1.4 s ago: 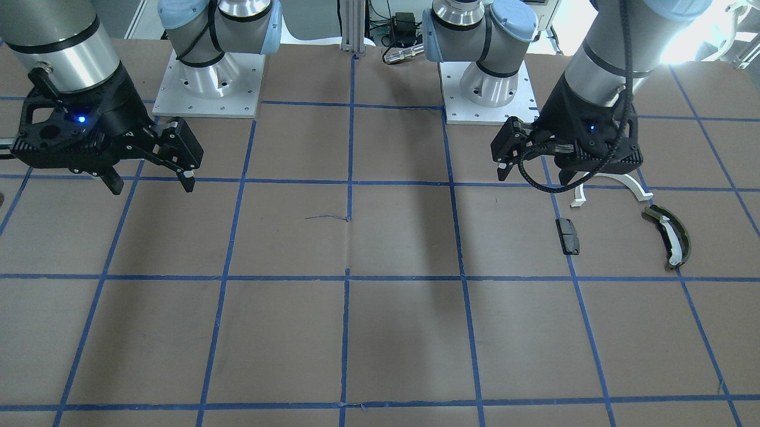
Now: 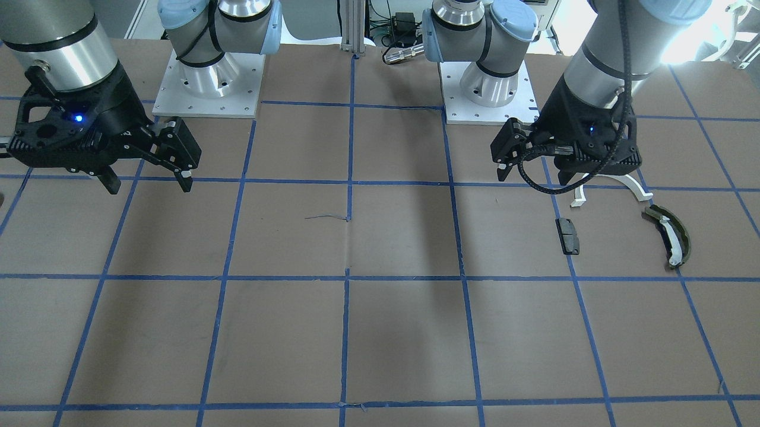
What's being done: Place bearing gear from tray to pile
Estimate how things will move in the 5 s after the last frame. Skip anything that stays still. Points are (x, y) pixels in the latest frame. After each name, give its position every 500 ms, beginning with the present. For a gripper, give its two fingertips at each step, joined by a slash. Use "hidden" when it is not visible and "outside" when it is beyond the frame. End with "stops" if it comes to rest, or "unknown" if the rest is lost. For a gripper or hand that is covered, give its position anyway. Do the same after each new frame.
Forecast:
robot's right gripper: (187, 187)/(121, 189) (185, 186)/(119, 187) (185, 186)/(119, 187) (185, 187)/(119, 188) (184, 186)/(118, 187) (166, 186)/(100, 186) (94, 176)/(25, 166) outside outside outside outside

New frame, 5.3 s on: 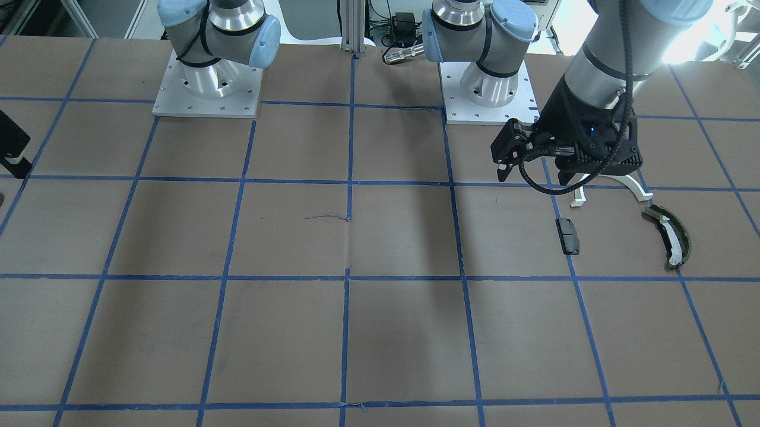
robot's right gripper: (18, 172)/outside outside outside outside outside outside outside outside outside outside outside

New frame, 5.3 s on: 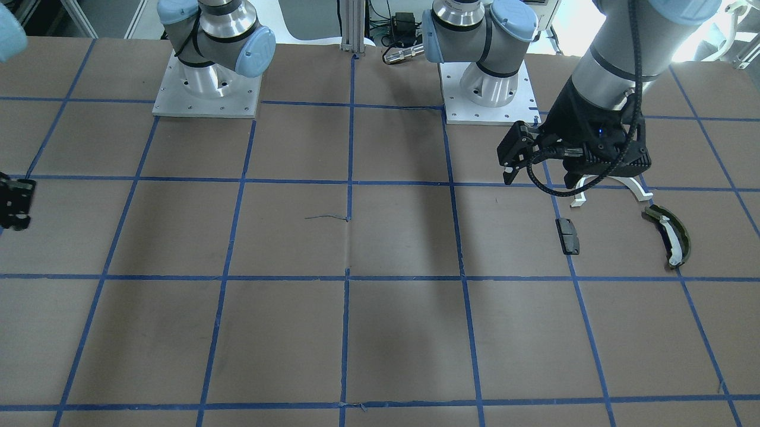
robot's left gripper: (563, 184)/(508, 181) (568, 185)/(513, 182) (570, 185)/(515, 183) (571, 186)/(516, 183) (569, 186)/(514, 184) (546, 202)/(493, 200) (460, 243)/(412, 244) (409, 262)/(364, 264) (385, 264)/(343, 267) (382, 261)/(344, 264) (378, 264)/(347, 266)
robot's right gripper: (18, 223)/(4, 223) (173, 230)/(161, 228) (294, 230)/(284, 226) (355, 252)/(346, 249) (365, 257)/(347, 252) (351, 254)/(307, 245) (227, 240)/(174, 236) (77, 236)/(22, 238) outside outside outside

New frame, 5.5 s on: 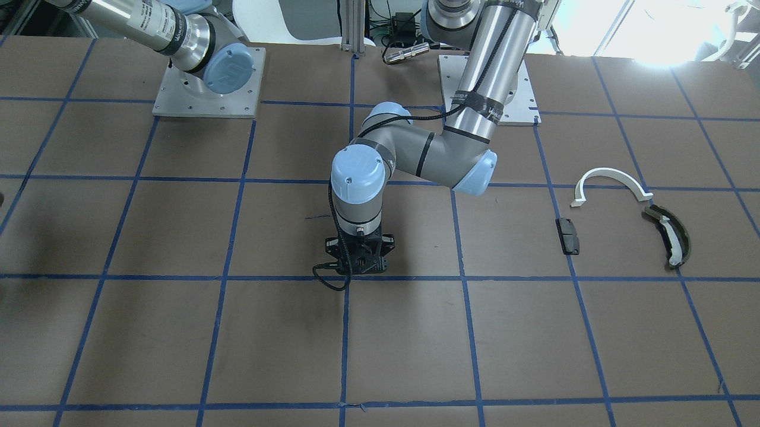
robot's left gripper: (368, 264)/(354, 266) (365, 263)/(354, 263) (441, 261)/(430, 262) (559, 247)/(547, 247) (600, 240)/(590, 240) (599, 239)/(589, 239) (624, 249)/(594, 246) (605, 269)/(567, 263) (557, 273)/(518, 268) (524, 269)/(485, 267) (473, 269)/(433, 269)
robot's right gripper: outside outside outside outside (14, 224)/outside (190, 222)/(176, 222) (311, 252)/(298, 250) (361, 264)/(349, 263) (363, 269)/(349, 269) (360, 260)/(316, 258) (302, 212)/(248, 207)

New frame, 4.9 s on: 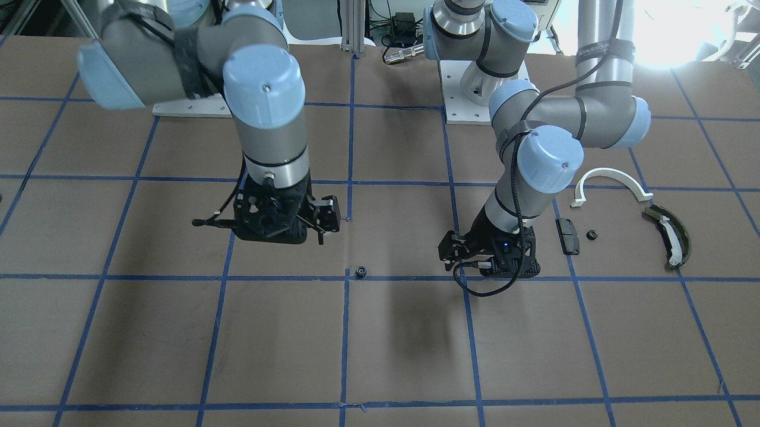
robot's left gripper: (489, 268)/(449, 267) (428, 265)/(388, 268) (394, 271)/(354, 275) (383, 270)/(346, 276) (375, 275)/(352, 279) (372, 275)/(360, 277) (404, 270)/(393, 271) (518, 258)/(506, 258) (594, 242)/(582, 242) (632, 224)/(622, 224) (619, 229)/(610, 228)
robot's right gripper: (319, 237)/(267, 233) (268, 160)/(211, 153) (237, 163)/(177, 161) (240, 170)/(178, 171) (238, 170)/(176, 172) (237, 170)/(175, 171) (236, 169)/(174, 170) (241, 168)/(179, 170) stops

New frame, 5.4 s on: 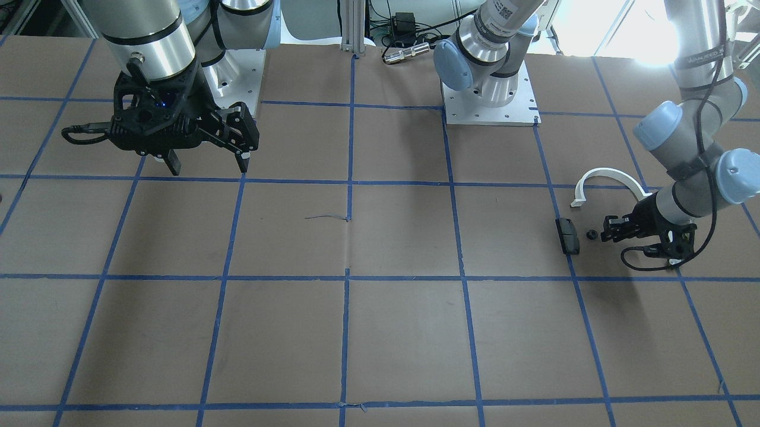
robot's left gripper: (612, 239)/(603, 238) (611, 246)/(601, 245) (621, 247)/(586, 243) (593, 242)/(550, 235) (546, 199)/(494, 198) (549, 138)/(496, 142) (565, 145)/(513, 149) (554, 141)/(498, 144) (550, 143)/(493, 144) stops

